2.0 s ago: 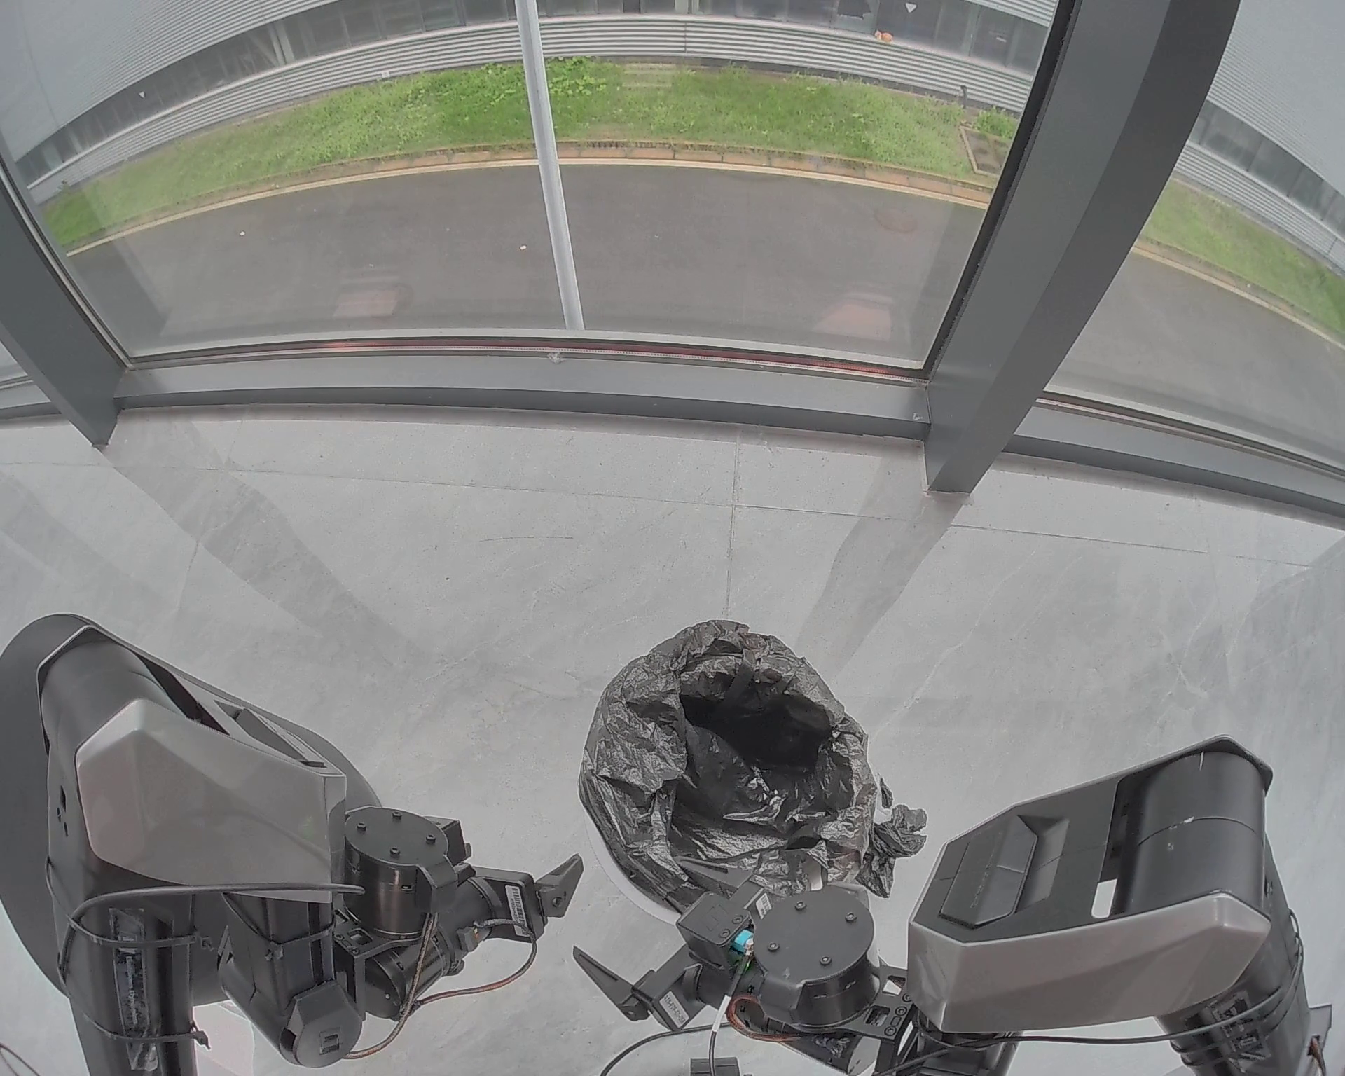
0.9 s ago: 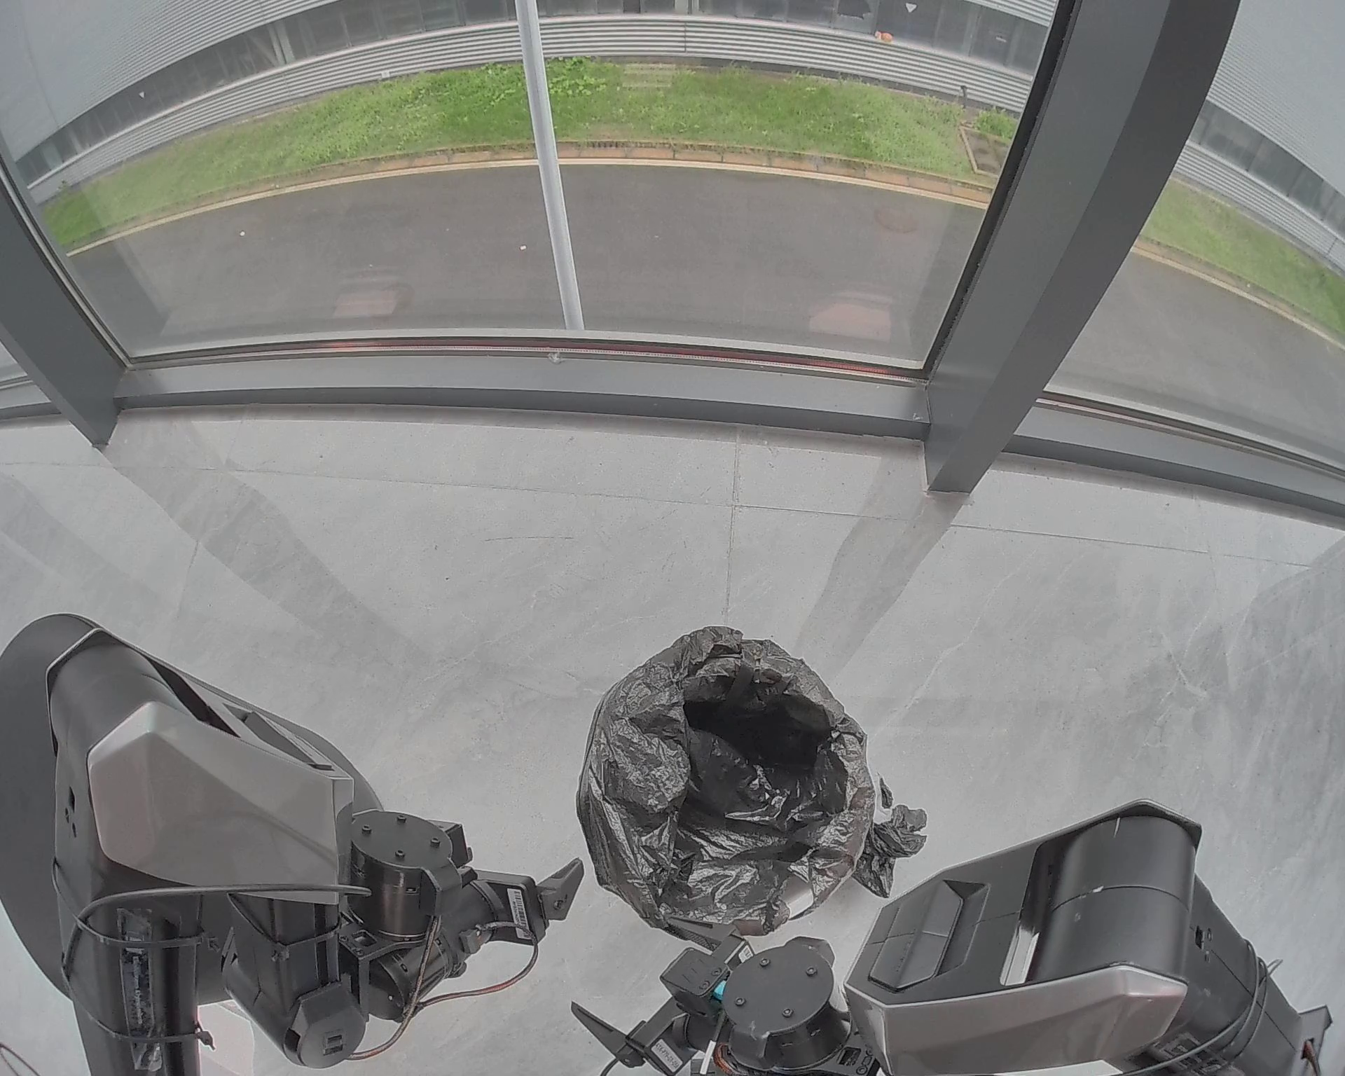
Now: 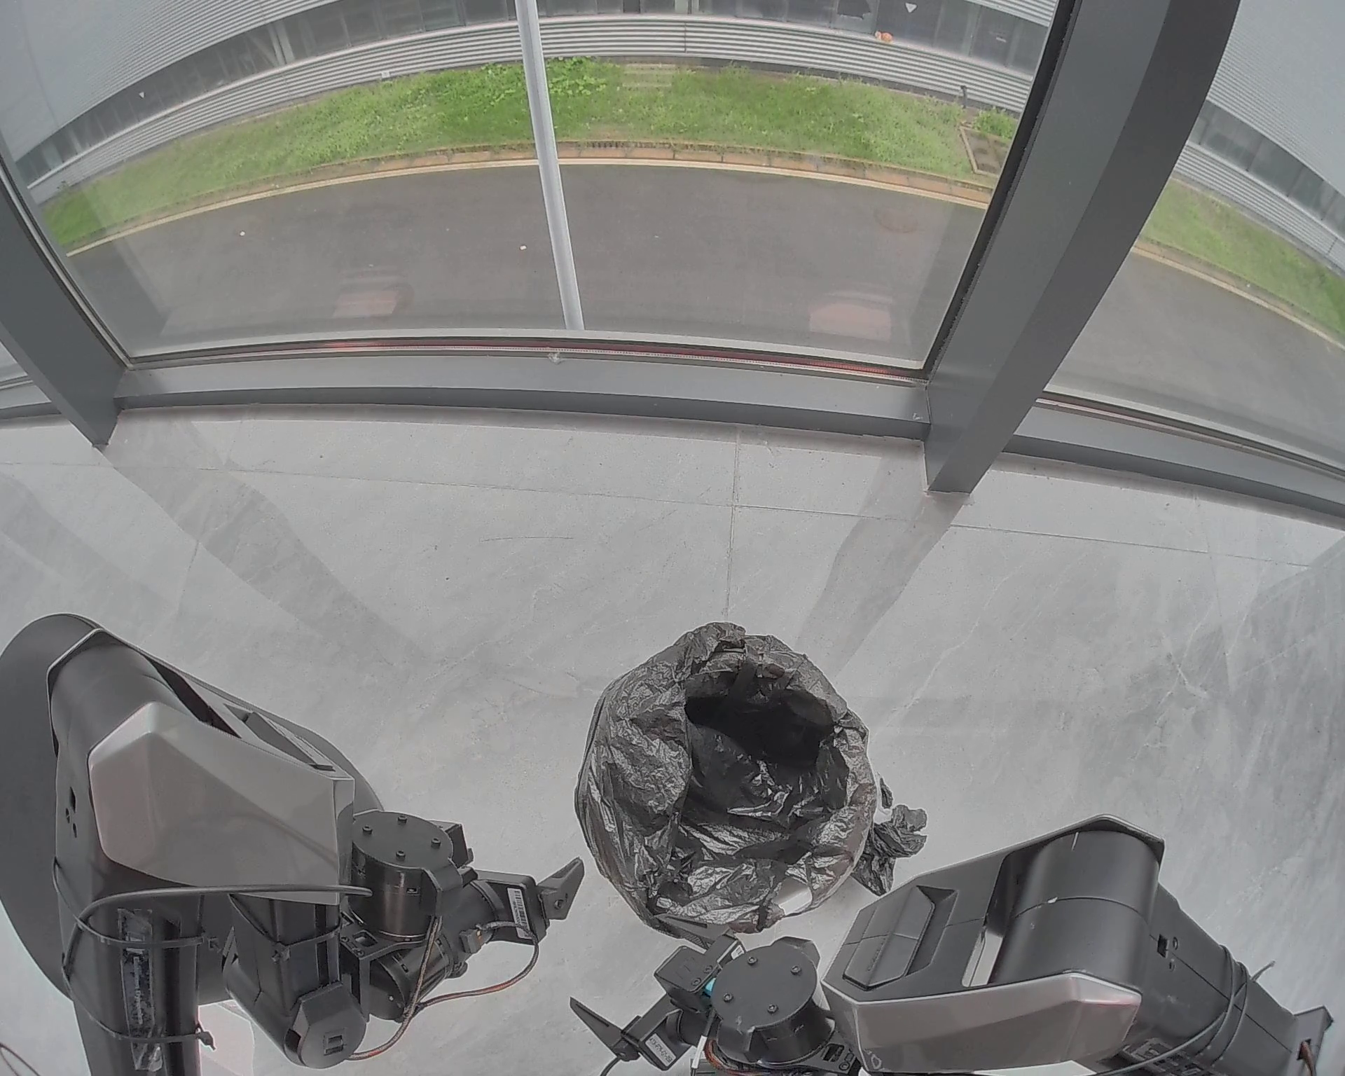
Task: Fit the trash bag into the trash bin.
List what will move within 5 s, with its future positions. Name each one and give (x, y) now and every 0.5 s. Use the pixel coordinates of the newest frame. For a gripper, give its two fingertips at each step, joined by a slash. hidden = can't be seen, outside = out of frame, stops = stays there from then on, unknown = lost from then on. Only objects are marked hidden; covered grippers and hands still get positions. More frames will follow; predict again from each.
robot's left gripper: (475, 860)/(577, 871) (476, 861)/(578, 872) (475, 859)/(578, 869) (475, 857)/(578, 868) (462, 811)/(570, 823) (399, 689)/(514, 706) (369, 670)/(478, 686) (368, 676)/(475, 690) (372, 685)/(479, 698) (376, 690)/(483, 703) (379, 695)/(486, 709)
robot's right gripper: (578, 997)/(660, 920) (576, 999)/(660, 924) (570, 1000)/(658, 919) (566, 989)/(662, 902) (675, 800)/(784, 740) (830, 712)/(932, 666) (910, 639)/(1001, 605) (873, 663)/(956, 627) (852, 723)/(929, 680) (837, 731)/(911, 685) (820, 721)/(893, 675)

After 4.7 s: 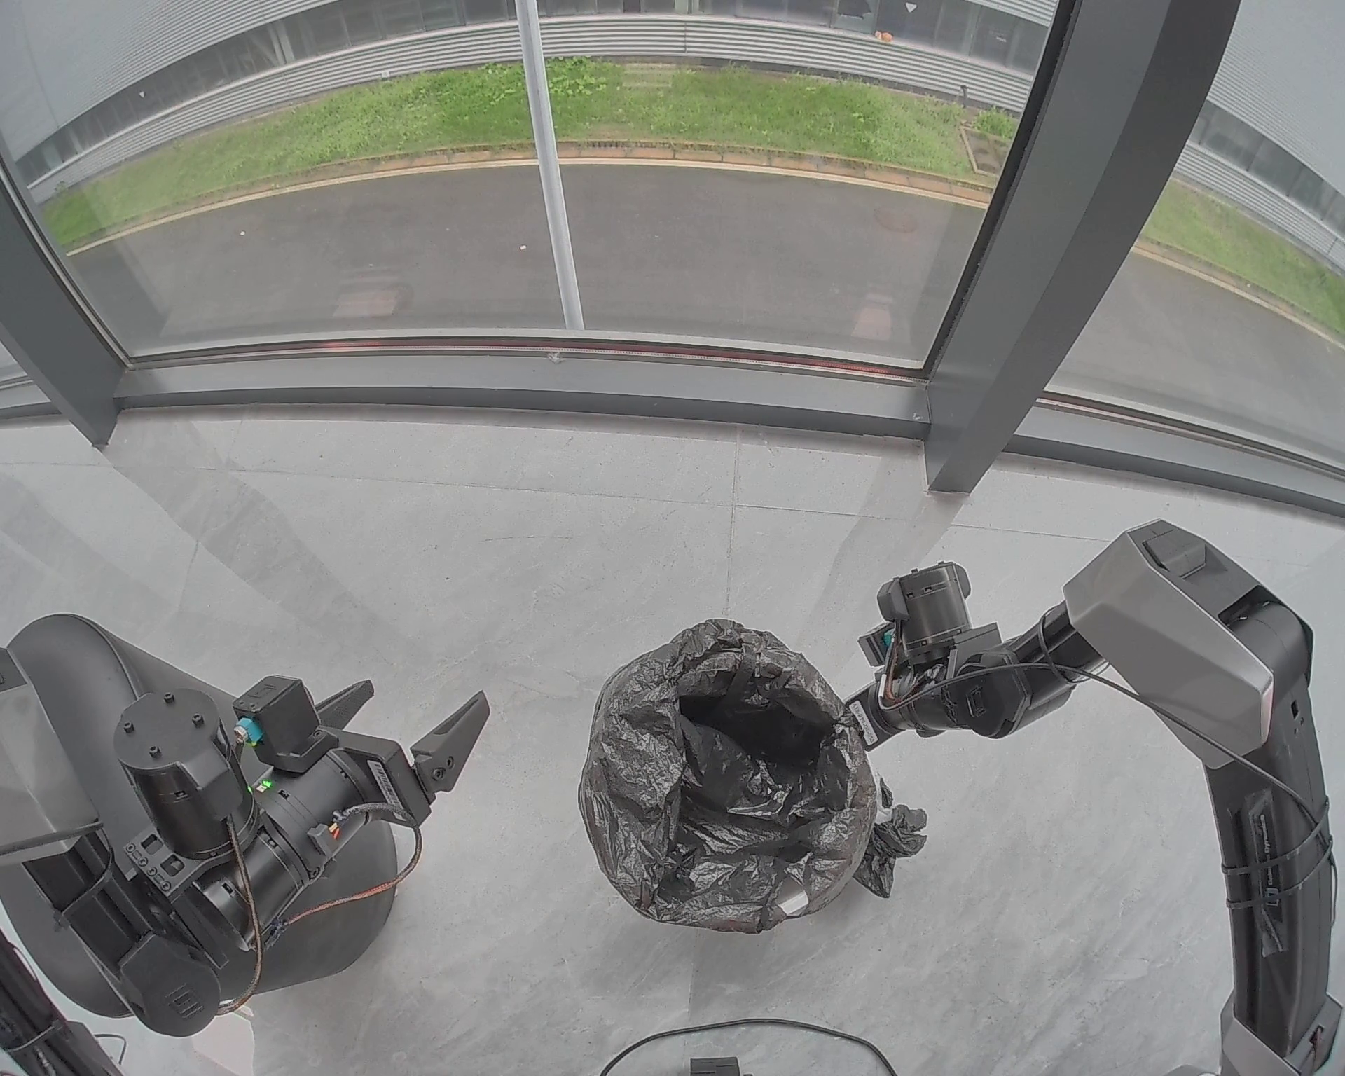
round trash bin: (727, 786) (727, 786) (725, 786) (721, 787) (717, 790) (715, 795) (712, 799) stops
black plastic bin liner: (727, 778) (727, 778) (725, 779) (721, 781) (717, 784) (715, 788) (712, 792) (710, 798) stops
crumpled black bag with white patch: (874, 830) (874, 830) (874, 830) (874, 830) (874, 830) (874, 830) (874, 830) (874, 830) (873, 831) (868, 835) (889, 794)
robot's right gripper: (826, 723)/(900, 677) (819, 717)/(892, 672) (814, 724)/(886, 680) (804, 725)/(876, 680) (793, 708)/(866, 668) (776, 708)/(852, 677) (782, 733)/(858, 704) (794, 770)/(868, 741) (799, 784)/(872, 756) (812, 784)/(861, 765) (838, 774)/(842, 772)

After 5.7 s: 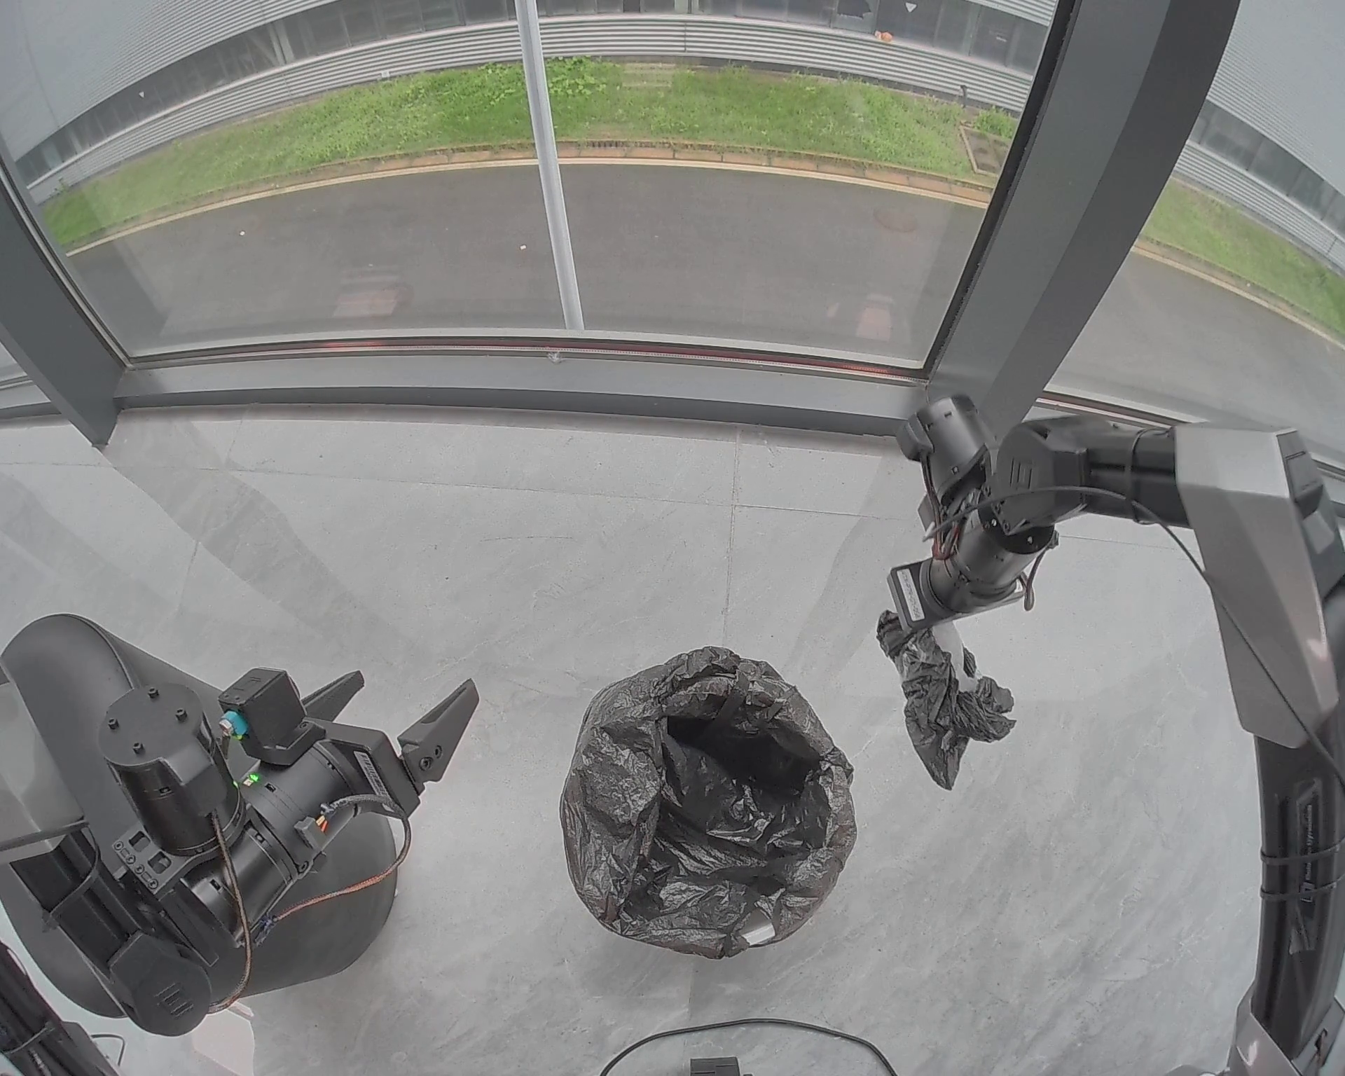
crumpled black bag with white patch: (941, 696) (822, 691) (736, 784) (740, 809) (744, 828) (748, 832) (745, 833) (742, 834) stops
robot's left gripper: (367, 681)/(472, 692) (339, 643)/(446, 653) (332, 630)/(438, 639) (332, 628)/(438, 637) (339, 632)/(445, 645) (341, 636)/(446, 650) (342, 639)/(448, 653) (342, 640)/(448, 655) (345, 647)/(452, 663) (347, 653)/(454, 670) (353, 661)/(460, 678)
robot's right gripper: (924, 614)/(930, 612) (782, 590)/(790, 586) (695, 683)/(702, 679) (701, 721)/(708, 718) (704, 748)/(711, 744) (708, 754)/(715, 751) (657, 780)/(758, 723) (583, 795)/(699, 764) (602, 799)/(712, 778) (624, 828)/(726, 806) (647, 839)/(745, 814)

